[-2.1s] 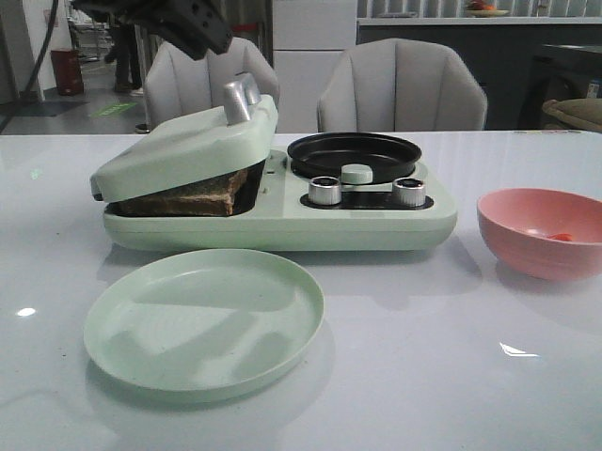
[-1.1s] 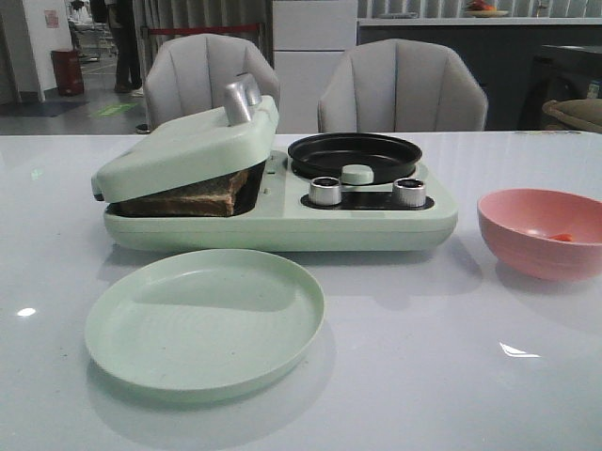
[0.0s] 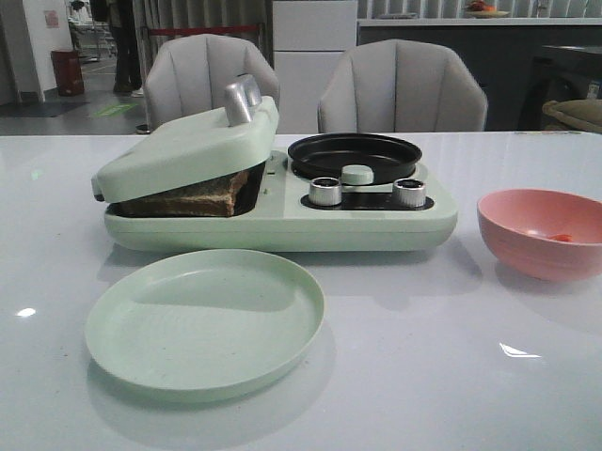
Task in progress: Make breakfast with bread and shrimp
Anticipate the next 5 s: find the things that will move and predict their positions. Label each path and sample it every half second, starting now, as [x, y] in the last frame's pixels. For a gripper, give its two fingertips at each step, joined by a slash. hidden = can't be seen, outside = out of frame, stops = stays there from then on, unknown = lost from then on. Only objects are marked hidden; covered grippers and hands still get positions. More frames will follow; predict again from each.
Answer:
pink bowl: [549, 234] [549, 234] [549, 234] [549, 234] [549, 234] [549, 234] [549, 234] [549, 234] [549, 231] [549, 227] [544, 218]
orange shrimp: [557, 241] [557, 241] [557, 241] [557, 241] [557, 241] [557, 241] [557, 241] [557, 241] [558, 238] [559, 233] [556, 225]
robot's right gripper: outside outside outside outside outside outside outside outside outside [600, 239]/outside [598, 229]/outside

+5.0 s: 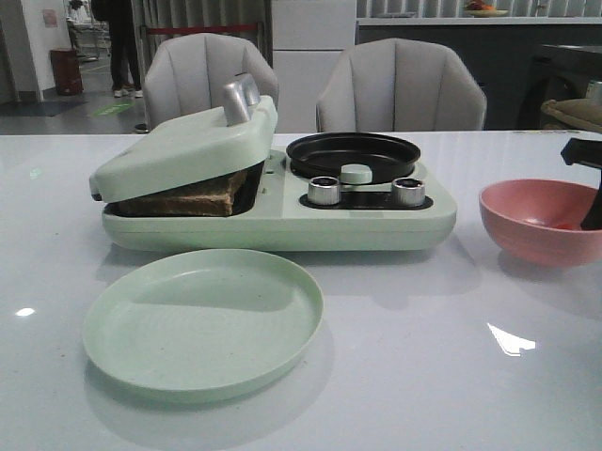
pink bowl: [548, 223] [450, 115] [378, 68] [353, 70] [347, 87] [364, 52] [381, 8] hidden [552, 65] [584, 200] [559, 242]
orange shrimp: [561, 229] [451, 125] [371, 95] [351, 109] [359, 143] [364, 157] stops
robot's right gripper: [599, 232]/outside [488, 108]/[504, 111] [401, 63]/[416, 64] [408, 48]/[424, 44] [371, 55]/[384, 42] [399, 32]/[414, 24] outside outside outside outside outside

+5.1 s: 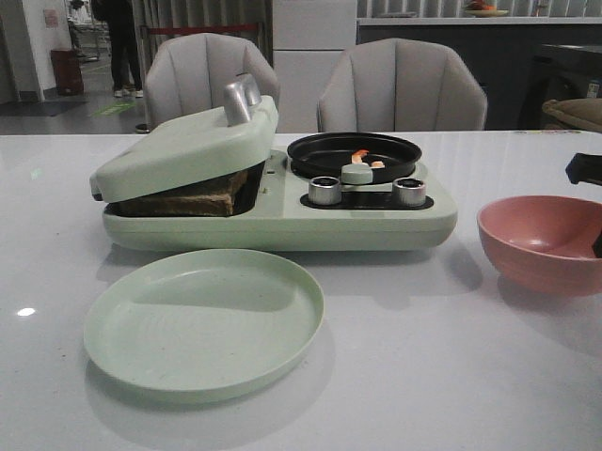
robot's right gripper: outside [599, 166]/outside [573, 25]/outside outside outside stops

